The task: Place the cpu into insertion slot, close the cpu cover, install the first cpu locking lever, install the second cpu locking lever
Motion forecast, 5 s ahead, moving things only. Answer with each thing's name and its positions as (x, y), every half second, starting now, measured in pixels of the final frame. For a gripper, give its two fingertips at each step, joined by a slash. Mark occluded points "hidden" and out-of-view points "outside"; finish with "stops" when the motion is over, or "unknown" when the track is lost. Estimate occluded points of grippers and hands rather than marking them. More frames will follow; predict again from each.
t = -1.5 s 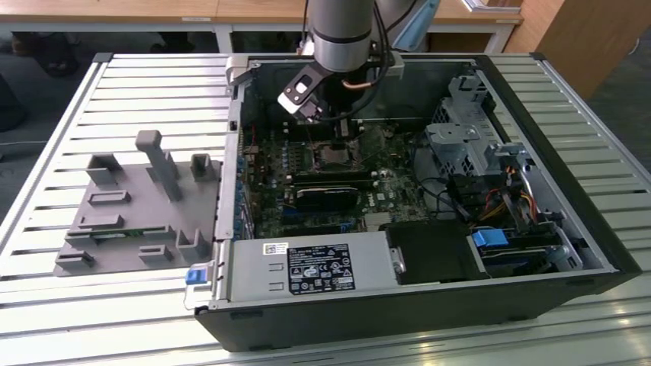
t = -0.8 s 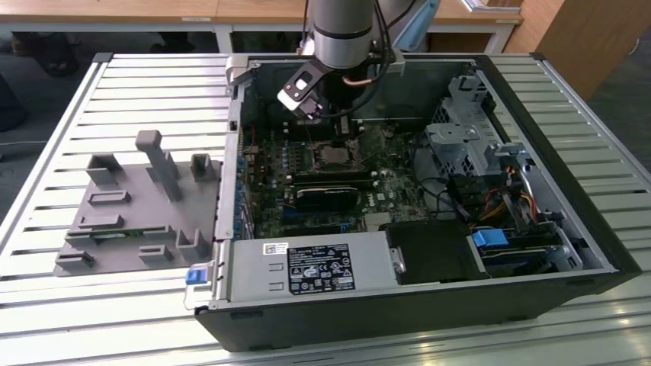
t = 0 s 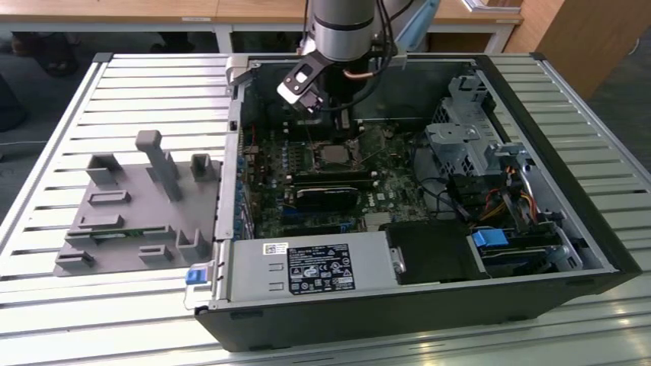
gripper: (339, 144)/(339, 144) (339, 140)/(339, 140) (340, 134)/(340, 133) (340, 127)/(340, 127) (341, 130)/(341, 129) (343, 132)/(343, 132) (352, 132)/(352, 131) (360, 132)/(360, 132) (364, 133)/(364, 133) (367, 133)/(367, 133) (371, 133)/(371, 132)

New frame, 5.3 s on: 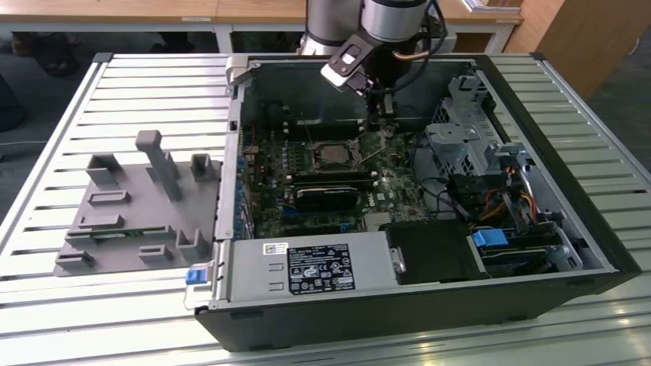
gripper: (373, 133)/(373, 132) (376, 132)/(376, 132) (379, 132)/(379, 132) (382, 132)/(381, 132) (384, 132)/(384, 132) (387, 132)/(387, 132) (389, 133)/(389, 132) (392, 133)/(391, 133) stops

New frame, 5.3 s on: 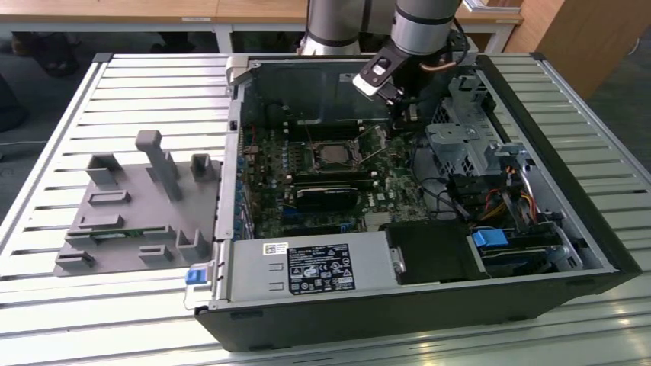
metal CPU socket cover: (370, 144) (370, 144) (368, 143) (367, 142) (365, 141) (363, 140) (360, 139) (357, 138) (354, 138) (352, 138) (349, 138)
gripper: (394, 137)/(394, 137) (392, 138)/(392, 138) (388, 138)/(388, 138) (384, 138)/(384, 138) (380, 138)/(380, 138) (376, 139)/(376, 138) (373, 139)/(373, 139) (369, 140)/(369, 139) (364, 140)/(364, 140) (359, 141)/(359, 141) (354, 142)/(354, 142)

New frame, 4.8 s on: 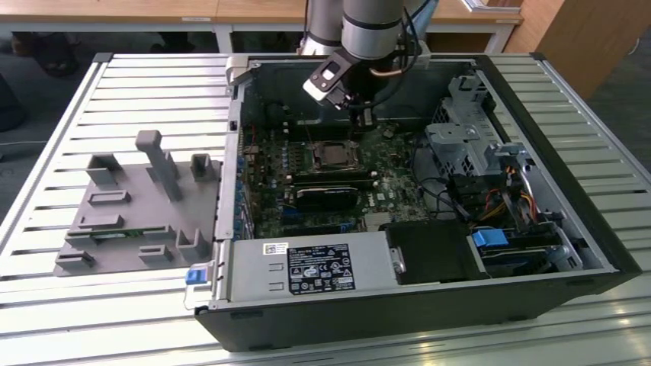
metal CPU socket cover: (350, 138) (347, 139) (345, 140) (343, 141) (340, 143) (338, 146) (336, 148) stops
gripper: (356, 141)/(356, 141) (351, 142)/(351, 142) (349, 145)/(349, 145) (346, 148)/(346, 148) (340, 149)/(339, 149) (337, 151)/(337, 150) (331, 153)/(331, 153) (327, 153)/(327, 153) stops

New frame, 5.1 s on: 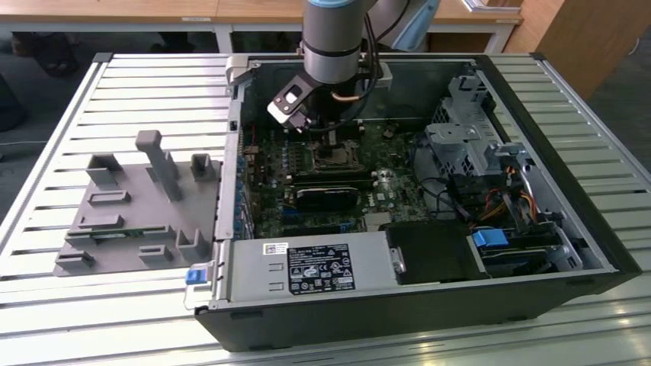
gripper: (327, 157)/(327, 157) (329, 156)/(329, 156) (330, 155)/(330, 155) (328, 155)/(328, 155) (328, 156)/(328, 155) (330, 156)/(330, 156) (332, 155)/(332, 155) (332, 152)/(332, 151) (334, 151)/(334, 151) stops

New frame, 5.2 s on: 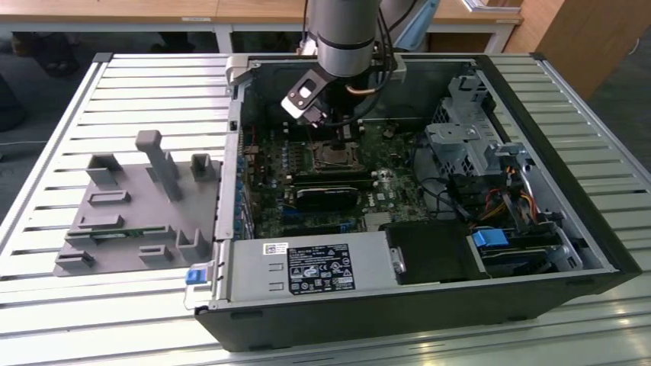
gripper: (339, 151)/(339, 150) (339, 150)/(339, 150) (339, 149)/(339, 149) (340, 148)/(340, 148) (340, 147)/(340, 147) (340, 147)/(340, 147) (340, 147)/(340, 146) (340, 146)/(340, 146) (340, 144)/(340, 144) (341, 138)/(341, 138) (342, 130)/(342, 130)

